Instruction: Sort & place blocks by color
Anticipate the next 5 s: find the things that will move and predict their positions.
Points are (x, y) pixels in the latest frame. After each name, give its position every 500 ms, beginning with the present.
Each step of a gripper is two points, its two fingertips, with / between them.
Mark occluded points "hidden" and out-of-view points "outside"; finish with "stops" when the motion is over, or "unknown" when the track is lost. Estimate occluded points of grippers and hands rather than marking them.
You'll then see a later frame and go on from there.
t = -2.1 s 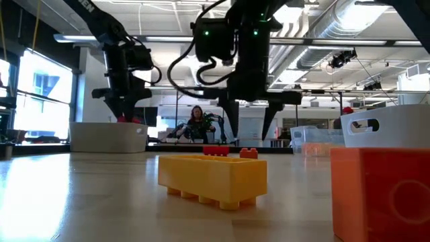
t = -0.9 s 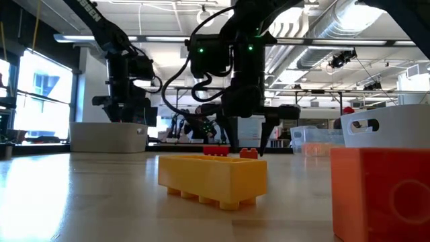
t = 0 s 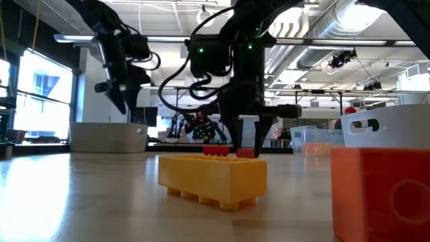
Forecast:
orange toy block: (246, 154) (265, 153) (267, 118) (304, 112) (342, 107) (380, 101) hidden hidden hidden hidden hidden
robot's left gripper: (125, 114)/(133, 113) (133, 98)/(141, 96) (143, 95)/(148, 93) (147, 93)/(151, 90) (149, 92)/(153, 88) (151, 90)/(154, 87) (153, 88)/(155, 85) (166, 77)/(165, 72) (169, 69)/(164, 63) (187, 38)/(177, 30) (186, 22)/(171, 11)
robot's right gripper: (256, 157)/(242, 155) (269, 155)/(261, 153) (268, 120)/(264, 117) (289, 85)/(288, 82) (325, 91)/(325, 88) (376, 103)/(377, 100) (399, 127)/(400, 126) (385, 128)/(385, 130) (385, 128)/(388, 131) (378, 120)/(385, 123) (325, 72)/(332, 86)

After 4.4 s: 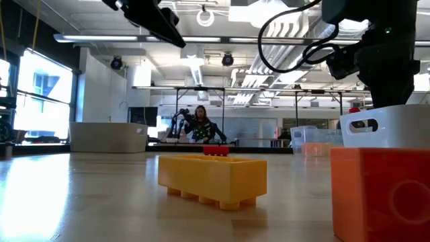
yellow toy block: (213, 180) (213, 180) (213, 180) (213, 180) (213, 180) (213, 180) (213, 180) (213, 180) (214, 180) (222, 171) (229, 162)
robot's left gripper: (184, 46)/(176, 39) (190, 23)/(176, 12) (178, 10)/outside (198, 49)/(166, 43) (208, 102)/(168, 100) (214, 111)/(170, 112) (211, 115)/(165, 117) (213, 149)/(168, 158) (214, 182)/(171, 199) (211, 183)/(183, 194) (214, 175)/(197, 181)
robot's right gripper: (382, 127)/(387, 129) (337, 84)/(346, 93) (292, 37)/(297, 59) stops

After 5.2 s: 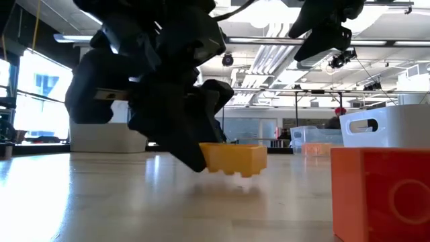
yellow toy block: (232, 159) (242, 135) (247, 117) (248, 99) (250, 70) (252, 59) (253, 49) (254, 48) (262, 59) (280, 77) (298, 92)
robot's left gripper: (219, 163)/(206, 167) (237, 127)/(229, 128) (239, 125)/(234, 125) (243, 110)/(239, 109) (248, 81)/(244, 74) (251, 60)/(246, 50) (251, 58)/(246, 46) (251, 59)/(245, 44) (250, 73)/(245, 56) (239, 103)/(241, 96) (218, 126)/(221, 128)
robot's right gripper: (291, 39)/(296, 59) (293, 41)/(293, 58) (278, 53)/(280, 63) (267, 53)/(266, 58) (266, 45)/(257, 49) (261, 40)/(253, 43) (256, 39)/(254, 40) (256, 39)/(254, 41) (263, 54)/(262, 55) (280, 76)/(283, 75) (294, 90)/(298, 89)

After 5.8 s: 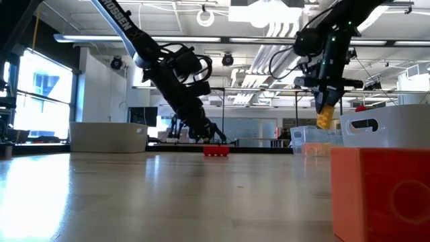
yellow toy block: (326, 116) (329, 129) (333, 141) (330, 145) (328, 148) stops
robot's left gripper: (206, 135)/(208, 136) (207, 125)/(208, 127) (208, 125)/(207, 127) (209, 124)/(209, 126) (209, 124)/(209, 125) (210, 125)/(210, 126) (210, 138)/(210, 140) (210, 147)/(211, 149) (211, 150)/(211, 152) stops
robot's right gripper: (319, 114)/(324, 114) (323, 132)/(328, 132) (320, 133)/(329, 131) (304, 123)/(315, 123) (301, 121)/(312, 121) (301, 121)/(311, 121) (300, 121)/(310, 121) (299, 121)/(309, 121) stops

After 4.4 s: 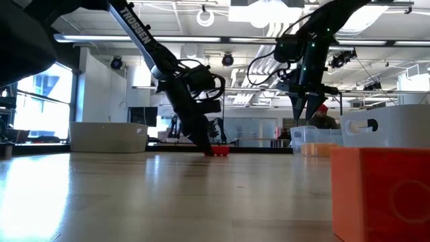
red toy block: (216, 151) (216, 149) (211, 134) (192, 103) (160, 93) (138, 109) (128, 114) hidden hidden hidden hidden
robot's left gripper: (211, 152)/(212, 155) (211, 153)/(211, 154) (210, 138)/(211, 138) (188, 100)/(189, 101) (154, 96)/(157, 96) (131, 110)/(135, 112) (122, 114)/(127, 116) (122, 127)/(127, 129) (120, 127)/(128, 130) (126, 127)/(135, 128) (134, 108)/(143, 107)
robot's right gripper: (296, 120)/(306, 120) (296, 120)/(306, 120) (295, 119)/(305, 118) (292, 118)/(302, 117) (287, 117)/(297, 116) (282, 115)/(291, 115) (280, 111)/(287, 114) (291, 105)/(297, 111) (327, 92)/(324, 104) (358, 80)/(343, 94) (340, 10)/(316, 49)

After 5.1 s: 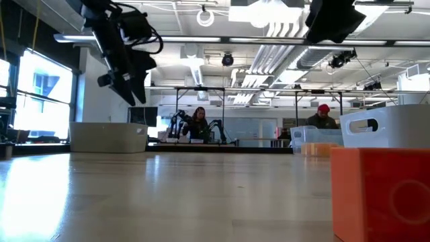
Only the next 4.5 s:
orange toy block: (388, 196) (388, 196) (388, 196) (388, 196) (378, 182) (330, 110) (317, 51) (355, 66) (399, 82) (416, 85)
robot's left gripper: (135, 105)/(144, 103) (135, 99)/(143, 95) (130, 99)/(138, 95) (124, 99)/(131, 95) (124, 98)/(130, 94) (121, 95)/(126, 90) (110, 88)/(112, 81) (79, 78)/(78, 64) (37, 65)/(29, 44) (69, 72)/(68, 62)
robot's right gripper: outside/(314, 40) outside/(344, 39) outside/(379, 95) outside/(397, 202) outside/(413, 221) (334, 128)/(329, 133) (322, 62)/(322, 66) (353, 68)/(355, 70) (413, 88)/(416, 87) outside

